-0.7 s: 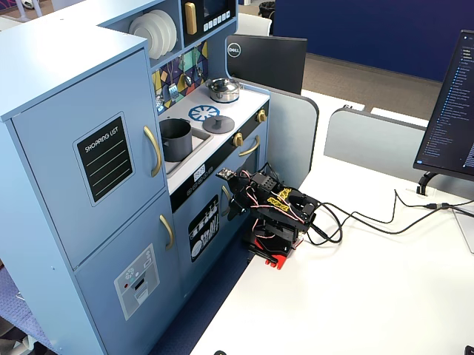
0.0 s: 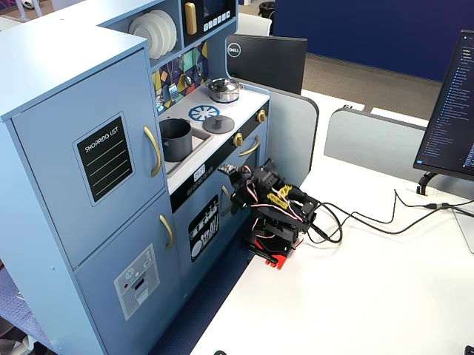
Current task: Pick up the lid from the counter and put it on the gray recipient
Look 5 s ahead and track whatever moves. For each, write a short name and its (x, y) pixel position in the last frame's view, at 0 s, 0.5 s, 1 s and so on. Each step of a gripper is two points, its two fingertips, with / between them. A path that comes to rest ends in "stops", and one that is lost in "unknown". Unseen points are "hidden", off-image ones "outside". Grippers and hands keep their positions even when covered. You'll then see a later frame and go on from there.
gray pot lid: (218, 124) (218, 124) (218, 124) (218, 124) (218, 124) (218, 124) (219, 122) (214, 113) (194, 109) (180, 116) (173, 123)
black robot gripper: (231, 214)/(233, 214) (229, 182)/(232, 183) (226, 150)/(230, 151) (217, 130)/(227, 129) (207, 126)/(223, 123) (205, 122)/(221, 119) (211, 119)/(219, 117) (209, 109)/(214, 108) (190, 106)/(194, 103) (175, 115)/(178, 112) (167, 123)/(170, 119)

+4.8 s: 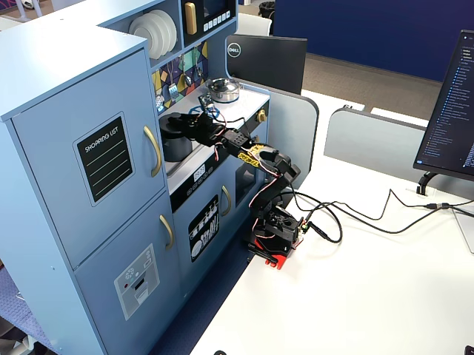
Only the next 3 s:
black robot gripper: (167, 122)/(170, 118) (166, 125)/(170, 120) (165, 128)/(169, 122) (162, 140)/(180, 129) (218, 193)/(231, 188) (229, 217)/(231, 218) (229, 218)/(231, 219)

